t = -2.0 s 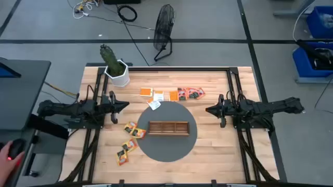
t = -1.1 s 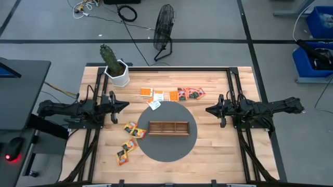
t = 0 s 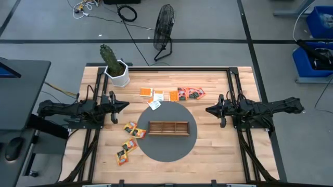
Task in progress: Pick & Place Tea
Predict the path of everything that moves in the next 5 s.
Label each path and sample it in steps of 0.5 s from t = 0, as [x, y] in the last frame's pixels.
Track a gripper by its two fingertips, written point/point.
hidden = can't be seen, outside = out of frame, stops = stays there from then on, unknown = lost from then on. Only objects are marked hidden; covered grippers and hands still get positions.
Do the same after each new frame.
red tea packet: [199, 94] [199, 94] [199, 94] [199, 94] [199, 94] [199, 94] [199, 94] [198, 94] [196, 91] [196, 89] [189, 90]
robot's left gripper: [130, 103]/[130, 103] [130, 103]/[130, 103] [128, 99]/[128, 99] [126, 95]/[126, 95] [126, 94]/[126, 94] [126, 94]/[126, 94] [126, 94]/[126, 94] [126, 94]/[126, 94] [126, 94]/[126, 94] [123, 90]/[123, 90] [126, 90]/[126, 91]
robot's right gripper: [205, 110]/[205, 109] [207, 102]/[206, 102] [210, 93]/[210, 93] [207, 92]/[206, 93] [199, 96]/[201, 101] [200, 96]/[202, 102] [196, 94]/[199, 100] [197, 96]/[198, 98] [197, 97]/[197, 97] [198, 95]/[198, 95] [194, 95]/[194, 95]

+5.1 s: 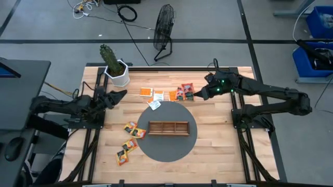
red tea packet: [188, 90] [181, 103] [178, 113] [179, 117] [179, 116] [178, 112] [175, 93] [167, 76] [164, 72] [162, 69] [162, 69]
robot's left gripper: [128, 91]/[128, 92] [143, 93]/[144, 97] [162, 105]/[163, 110] [176, 111]/[177, 117] [176, 114]/[177, 117] [177, 112]/[177, 112] [170, 87]/[170, 88] [163, 75]/[163, 75] [157, 68]/[157, 68] stops
robot's right gripper: [193, 95]/[193, 95] [189, 105]/[189, 105] [186, 114]/[186, 114] [187, 117]/[187, 117] [187, 117]/[187, 117] [188, 117]/[188, 117] [192, 90]/[193, 86] [185, 79]/[186, 76] [180, 77]/[181, 73] [170, 72]/[171, 69] [169, 72]/[169, 69]

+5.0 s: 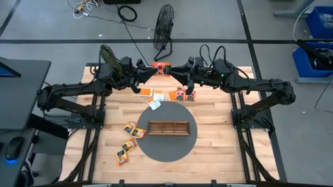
red tea packet: [162, 69] [162, 69] [171, 76] [185, 89] [192, 99] [188, 111] [183, 119] [181, 121] [181, 123] stops
robot's left gripper: [157, 68]/[157, 69] [157, 68]/[157, 68] [158, 66]/[157, 69] [158, 66]/[159, 70] [143, 66]/[144, 70] [133, 73]/[134, 76] stops
robot's right gripper: [169, 72]/[169, 69] [167, 72]/[167, 71] [180, 68]/[180, 68] [191, 87]/[191, 87] [196, 100]/[196, 100] [192, 111]/[192, 111] [185, 120]/[185, 120] [184, 120]/[184, 120] [182, 122]/[182, 122] stops

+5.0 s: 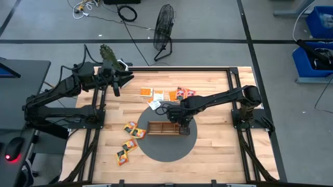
red tea packet with orange back: [190, 95] [190, 95] [190, 95] hidden [190, 95] [190, 95] [190, 95] [190, 95] [186, 89] [179, 79] [172, 70]
robot's left gripper: [133, 73]/[134, 76] [133, 73]/[134, 76] [133, 80]/[135, 82] [141, 87]/[143, 89] [145, 85]/[146, 87] [145, 84]/[146, 86] [145, 83]/[146, 86] [145, 83]/[146, 86] [145, 83]/[146, 86] [145, 80]/[146, 84] [155, 76]/[156, 80]
robot's right gripper: [182, 123]/[182, 123] [182, 124]/[182, 121] [182, 114]/[182, 109] [180, 92]/[182, 87] [195, 98]/[196, 94] [189, 105]/[189, 100] [191, 104]/[191, 98] [191, 100]/[191, 96] [192, 96]/[192, 96] [183, 81]/[183, 81] [175, 69]/[175, 69]

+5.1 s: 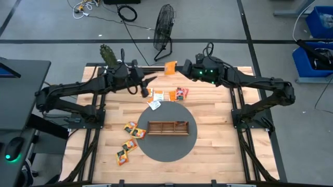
red tea packet with orange back: [171, 68] [171, 62] [166, 62] [163, 65] [161, 73] [161, 82] [161, 83] [160, 84] [162, 89] [169, 101] [176, 113]
robot's left gripper: [155, 71]/[157, 75] [157, 67]/[159, 72] [158, 64]/[160, 70] [158, 65]/[160, 70] [158, 68]/[158, 68] [159, 85]/[159, 86] [158, 85]/[158, 86] [158, 86]/[158, 86] [158, 86]/[158, 87] [154, 82]/[155, 86] [151, 82]/[152, 86]
robot's right gripper: [175, 67]/[175, 67] [176, 61]/[176, 61] [171, 62]/[171, 62] [168, 65]/[168, 65] [168, 67]/[168, 67] [172, 82]/[174, 75] [168, 87]/[169, 79] [166, 85]/[167, 80] [165, 84]/[165, 83] [179, 84]/[179, 83] [183, 105]/[183, 105]

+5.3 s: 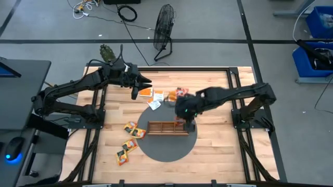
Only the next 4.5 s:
robot's right gripper: [181, 118]/[181, 118] [178, 125]/[178, 125] [181, 126]/[181, 126] [181, 123]/[181, 123] [181, 124]/[181, 121] [180, 110]/[181, 106] [183, 102]/[184, 98] [184, 103]/[184, 99] [184, 102]/[183, 97] [184, 102]/[183, 95]

